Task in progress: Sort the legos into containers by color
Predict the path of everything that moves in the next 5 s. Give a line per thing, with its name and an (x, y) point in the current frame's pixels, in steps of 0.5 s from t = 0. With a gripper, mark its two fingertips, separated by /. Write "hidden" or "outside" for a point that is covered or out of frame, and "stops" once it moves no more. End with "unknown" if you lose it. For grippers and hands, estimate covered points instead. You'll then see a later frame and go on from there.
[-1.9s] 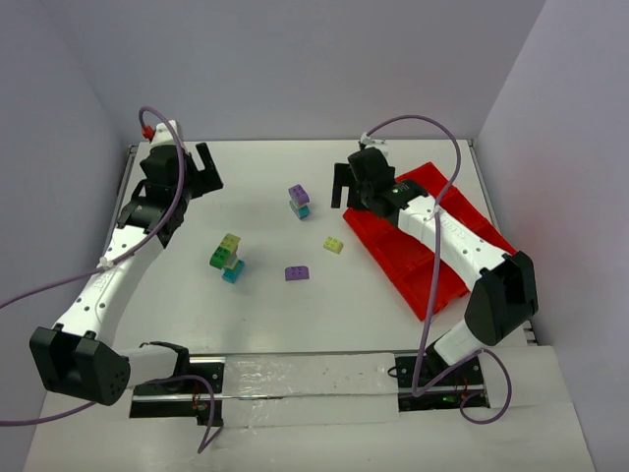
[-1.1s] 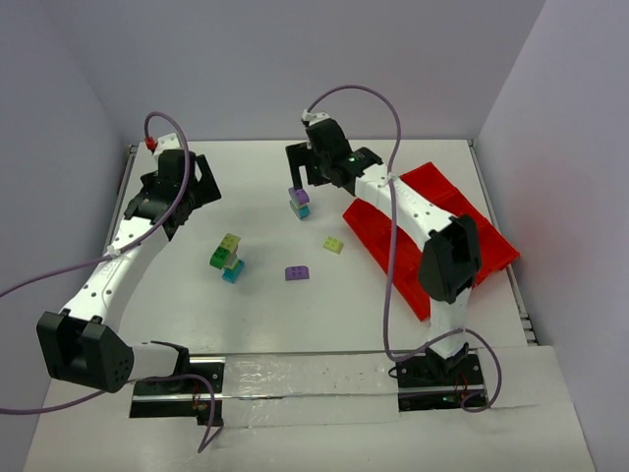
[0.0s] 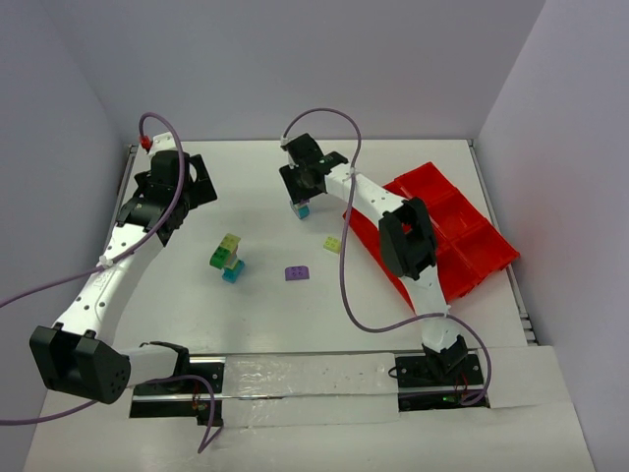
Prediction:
purple oval printed lego: (300, 195) (299, 194) (329, 190) (329, 189) (322, 187) (317, 186) (317, 187) (318, 186) (321, 182) (380, 165) (401, 189)
small lime square lego: (300, 203) (299, 202) (320, 197) (317, 196) (310, 194) (306, 193) (307, 195) (306, 196) (307, 196) (300, 188) (296, 185)
teal oval printed lego: (300, 208) (299, 207) (313, 201) (308, 201) (300, 200) (296, 201) (296, 202) (296, 203) (295, 204) (288, 197) (285, 195)
robot's left gripper: (169, 199)/(205, 188) (172, 200)/(207, 189) (228, 176)/(256, 176) (260, 181)/(269, 176) (279, 189)/(281, 183) (296, 197)/(297, 190) (304, 197)/(304, 193) (306, 198)/(307, 194) (306, 198)/(307, 195) (299, 190)/(301, 187) (292, 188)/(296, 185)
robot's right gripper: (295, 201)/(309, 195) (296, 200)/(305, 196) (332, 188)/(339, 189) (321, 182)/(323, 184) (318, 187)/(319, 189) (315, 191)/(316, 192) (314, 192)/(315, 193) (313, 193)/(314, 194) (317, 188)/(319, 189) (381, 166)/(390, 170) (394, 189)/(404, 193)

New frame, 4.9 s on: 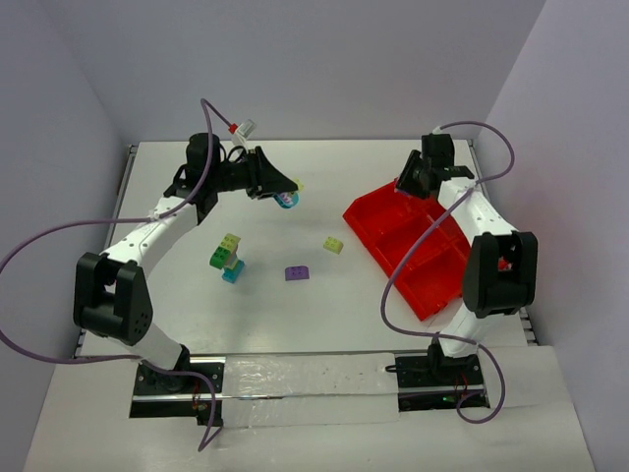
purple oval printed lego: (403, 187) (391, 201) (383, 210) stops
robot's right gripper: (397, 186)/(407, 190) (380, 194)/(402, 201) (354, 181)/(376, 185) (309, 190)/(316, 187) (303, 190)/(307, 188) (299, 192)/(301, 191) (298, 192)/(299, 192) (297, 192)/(299, 192) (297, 185)/(299, 184) stops

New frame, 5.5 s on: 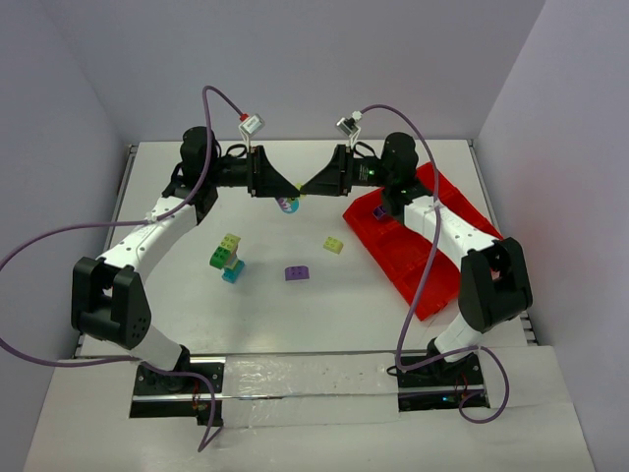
small lime square lego: (299, 190) (299, 190) (300, 193) (306, 191) (309, 190) (345, 174) (384, 195) (407, 235) (415, 249) stops
teal oval printed lego: (287, 200) (287, 200) (288, 203) (293, 199) (297, 198) (293, 199) (297, 196) (305, 192) (308, 188) stops
robot's left gripper: (298, 191)/(299, 191) (299, 191)/(299, 190) (296, 189)/(299, 189) (291, 188)/(295, 187) (295, 192)/(296, 192) (291, 195)/(293, 193) (294, 191)/(298, 190) (303, 189)/(307, 188) (304, 182)/(308, 181) (308, 184)/(311, 183) (311, 184)/(312, 183)
robot's right gripper: (301, 190)/(301, 189) (301, 191)/(302, 190) (303, 194)/(303, 194) (309, 190)/(310, 190) (310, 190)/(311, 190) (344, 173)/(347, 175) (405, 208)/(414, 214) (412, 224)/(431, 236) (379, 208)/(402, 214) (326, 201)/(339, 198) (314, 195)/(319, 194)

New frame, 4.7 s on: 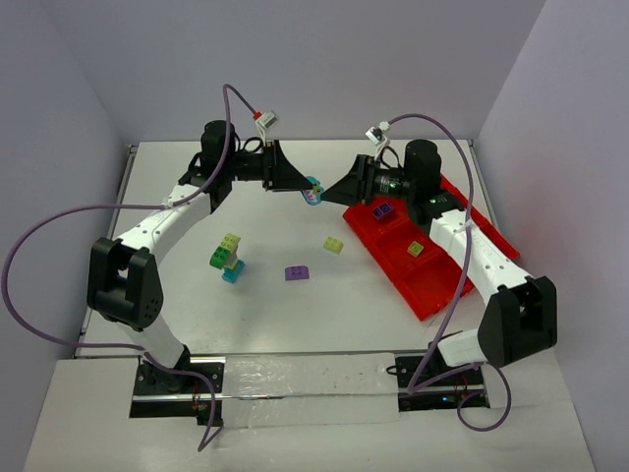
teal oval printed lego: (312, 191) (311, 189) (314, 189) (407, 177) (430, 177) (429, 185) (431, 193) (432, 192) hidden (432, 192) (432, 192)
robot's left gripper: (310, 186)/(312, 185) (310, 184)/(312, 183) (303, 182)/(314, 180) (251, 172)/(270, 164) (240, 188)/(263, 178) (230, 198)/(256, 188) (218, 208)/(247, 199) (219, 218)/(250, 213) (217, 226)/(251, 226) (217, 213)/(251, 212) (216, 211)/(250, 210)
robot's right gripper: (321, 195)/(329, 194) (312, 195)/(314, 195) (316, 194)/(321, 195) (421, 179)/(430, 186) (427, 178)/(436, 184) (421, 178)/(439, 189) (418, 169)/(438, 180) (369, 162)/(393, 169) (341, 179)/(363, 182) (325, 249)/(342, 236) (324, 250)/(338, 235)

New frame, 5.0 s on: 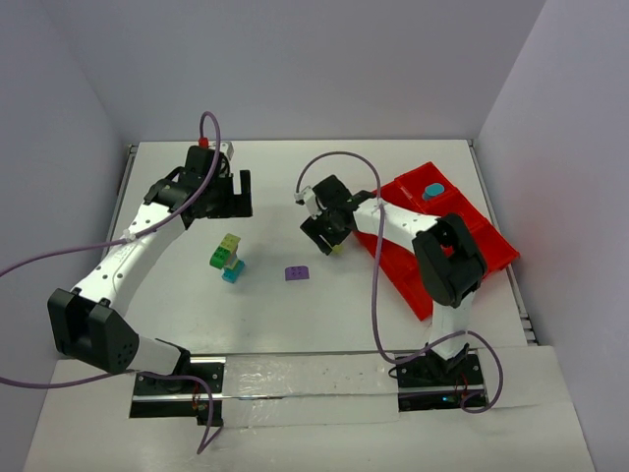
lime rectangular lego: (333, 245) (333, 244) (370, 239) (406, 235) hidden hidden hidden hidden hidden (426, 246) (426, 246)
purple rectangular lego: (297, 273) (297, 273) (297, 273) (297, 273) (297, 273) (297, 273) (297, 273) hidden hidden (361, 198) (373, 203)
robot's right gripper: (323, 250)/(337, 235) (328, 245)/(335, 239) (342, 212)/(352, 207) (406, 225)/(417, 227) (401, 225)/(425, 230) (303, 267)/(317, 248) (290, 288)/(298, 265) (290, 282)/(298, 263) (297, 270)/(302, 261) (343, 207)/(352, 202) (370, 195)/(381, 194)

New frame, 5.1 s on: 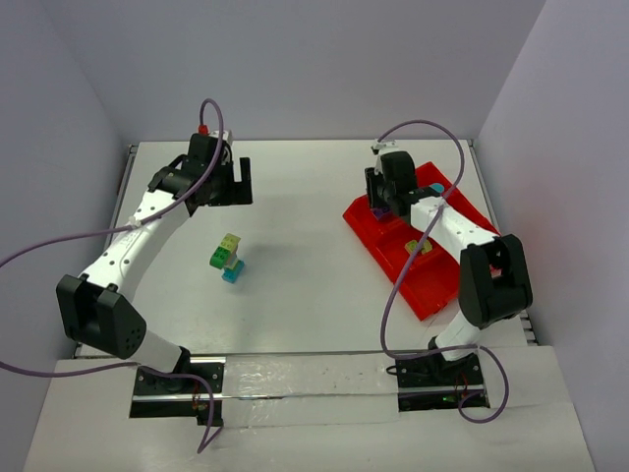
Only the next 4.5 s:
purple rectangular lego: (376, 205) (375, 223) stops
green, lime and teal lego stack: (228, 259) (228, 259) (228, 259) (228, 259) (228, 259) (238, 251) (264, 232) (269, 215) (273, 202) (274, 198)
robot's left gripper: (215, 199)/(249, 198) (215, 204)/(248, 202) (210, 220)/(244, 218) (212, 236)/(246, 236) (216, 245)/(237, 245) (220, 245)/(232, 245) (249, 219)/(259, 217) (247, 206)/(251, 201) (249, 195)/(250, 191) (249, 192)/(250, 188)
robot's right gripper: (370, 197)/(381, 195) (365, 200)/(389, 196) (364, 175)/(389, 172) (363, 166)/(388, 166) (362, 166)/(385, 166) (361, 167)/(384, 167) (337, 180)/(355, 175) (320, 196)/(331, 192) (314, 197)/(322, 196) (299, 197)/(303, 197)

